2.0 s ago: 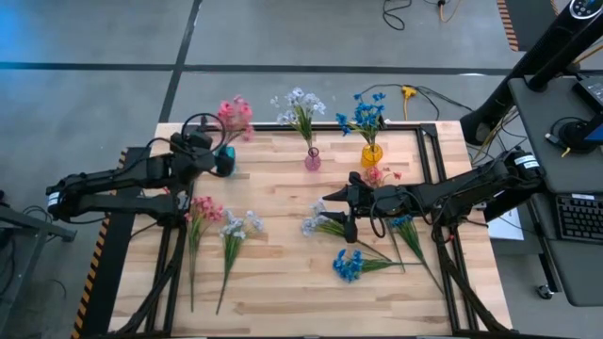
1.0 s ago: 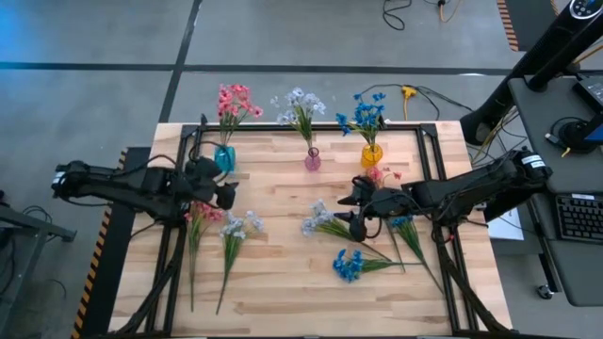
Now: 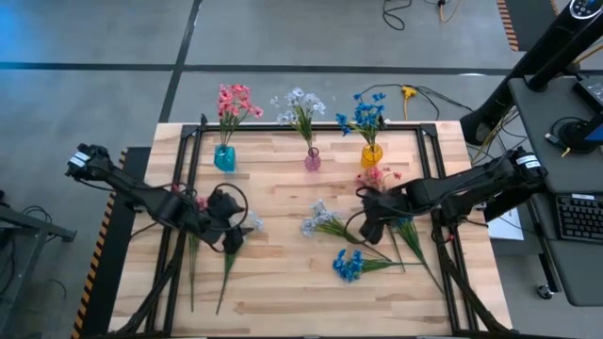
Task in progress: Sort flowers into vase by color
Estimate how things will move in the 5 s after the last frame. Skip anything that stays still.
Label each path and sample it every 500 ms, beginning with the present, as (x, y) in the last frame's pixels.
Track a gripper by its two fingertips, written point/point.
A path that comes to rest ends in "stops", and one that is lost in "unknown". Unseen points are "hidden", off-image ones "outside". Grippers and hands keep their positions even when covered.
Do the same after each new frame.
blue flower bunch: (364, 266) (364, 266) (364, 266) (364, 266) (364, 264) (364, 264) (360, 257) (352, 247) (344, 221) (361, 167) (380, 131)
robot's right gripper: (365, 227)/(371, 218) (372, 235)/(377, 225) (381, 257)/(381, 245) (372, 270)/(370, 258) (375, 276)/(374, 263) (373, 275)/(372, 265) (368, 269)/(368, 268) (338, 249)/(338, 248) (325, 222)/(325, 222) (340, 168)/(341, 167) (378, 123)/(379, 122)

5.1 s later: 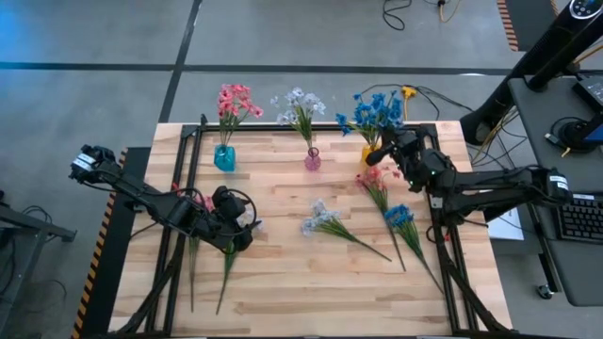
robot's left gripper: (251, 203)/(260, 221) (251, 203)/(260, 221) (251, 203)/(260, 221) (251, 203)/(260, 221) (251, 203)/(260, 221) (251, 203)/(260, 221) (251, 203)/(260, 221) (251, 203)/(260, 221) (251, 203)/(261, 221) (250, 224)/(258, 240) (251, 225)/(259, 242)
robot's right gripper: (380, 121)/(380, 121) (384, 120)/(384, 119) (383, 120)/(384, 120) (382, 121)/(385, 120) (381, 121)/(387, 119) (379, 123)/(388, 120) (376, 128)/(387, 124) (372, 134)/(386, 128) (372, 148)/(383, 143) (361, 168)/(367, 162) (358, 202)/(363, 197)

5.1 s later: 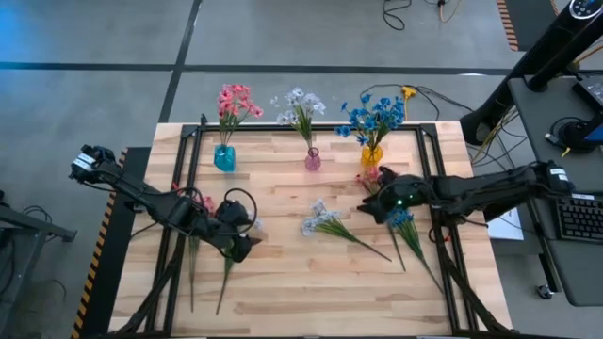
white flower bunch: (334, 228) (334, 228) (334, 228) (334, 228) (334, 232) (328, 216) (312, 189) (314, 159) (316, 130) (314, 116) (312, 116)
robot's left gripper: (253, 223)/(260, 240) (255, 222)/(263, 239) (257, 219)/(266, 236) (262, 216)/(270, 234) (263, 214)/(270, 233) (263, 213)/(272, 232) (272, 213)/(278, 234) (272, 211)/(278, 232) stops
robot's right gripper: (357, 207)/(361, 201) (359, 226)/(363, 216) (354, 240)/(356, 228) (348, 244)/(349, 233) (348, 238)/(348, 238) (341, 225)/(341, 225) (315, 196)/(315, 196) (308, 166)/(308, 165) (312, 136)/(313, 136) (314, 129)/(314, 128) (310, 129)/(310, 129)

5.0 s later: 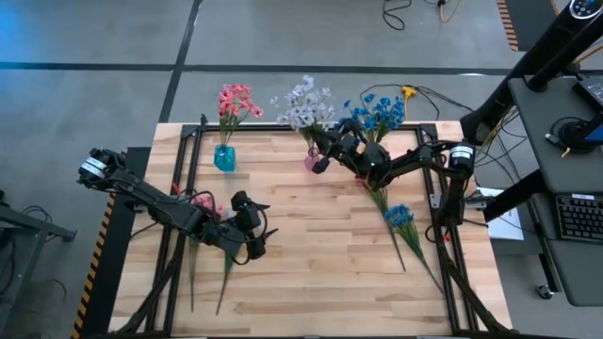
white flower bunch: (312, 116) (309, 118) (306, 120) (305, 122) (304, 125) (305, 128) (305, 132) stops
robot's left gripper: (270, 208)/(277, 228) (270, 208)/(277, 228) (270, 208)/(277, 228) (270, 208)/(277, 228) (270, 208)/(277, 228) (270, 208)/(277, 228) (269, 208)/(277, 228) (267, 213)/(275, 233) (236, 228)/(249, 241) (207, 242)/(224, 253) (194, 241)/(214, 249)
robot's right gripper: (310, 129)/(310, 129) (309, 130)/(309, 130) (308, 132)/(308, 131) (307, 132)/(308, 132) (305, 135)/(308, 131) (304, 139)/(309, 131) (307, 143)/(314, 133) (315, 147)/(322, 137) (321, 156)/(327, 145) stops

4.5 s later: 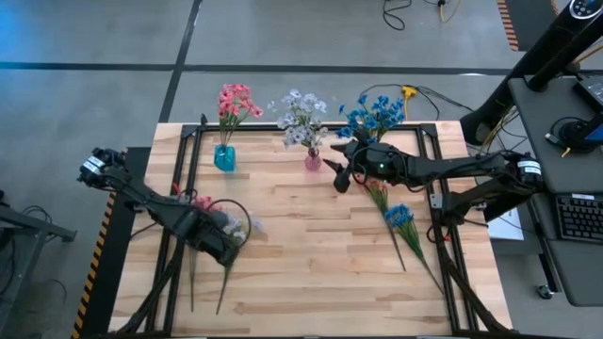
pink flower bunch: (198, 234) (198, 234) (198, 234) (198, 234) (201, 234) (201, 234) (203, 234) (205, 234) (209, 224) (255, 207) (301, 230)
robot's left gripper: (207, 242)/(224, 253) (194, 241)/(214, 249) (188, 241)/(206, 247) (191, 243)/(205, 247) (194, 243)/(204, 247) (194, 241)/(203, 244) (196, 242)/(203, 244) (200, 242)/(200, 242) (203, 235)/(203, 235) (247, 218)/(247, 218) (289, 229)/(289, 229)
robot's right gripper: (324, 158)/(330, 147) (323, 159)/(329, 148) (323, 162)/(329, 150) (323, 162)/(329, 150) (323, 162)/(329, 150) (323, 162)/(329, 150) (323, 162)/(329, 151) (324, 164)/(330, 152) (326, 168)/(331, 156) (332, 179)/(336, 166) (330, 200)/(333, 186)

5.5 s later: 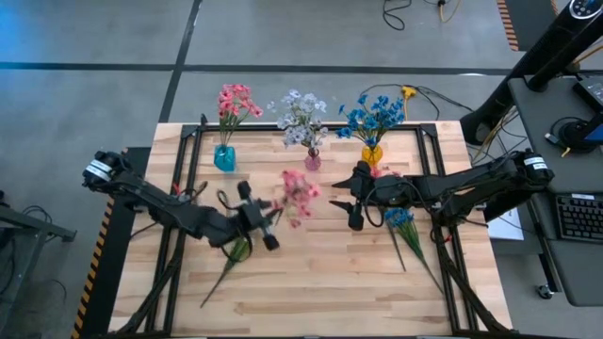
pink flower bunch: (285, 204) (248, 157) (226, 131) (216, 125) stops
robot's left gripper: (288, 201)/(288, 201) (247, 145)/(247, 145) (227, 132)/(227, 132) (218, 123)/(218, 123) (212, 121)/(212, 121) (212, 118)/(212, 118) (212, 120)/(212, 120) (212, 120)/(212, 120) (210, 121)/(210, 121) (209, 121)/(215, 123) (203, 123)/(218, 127)

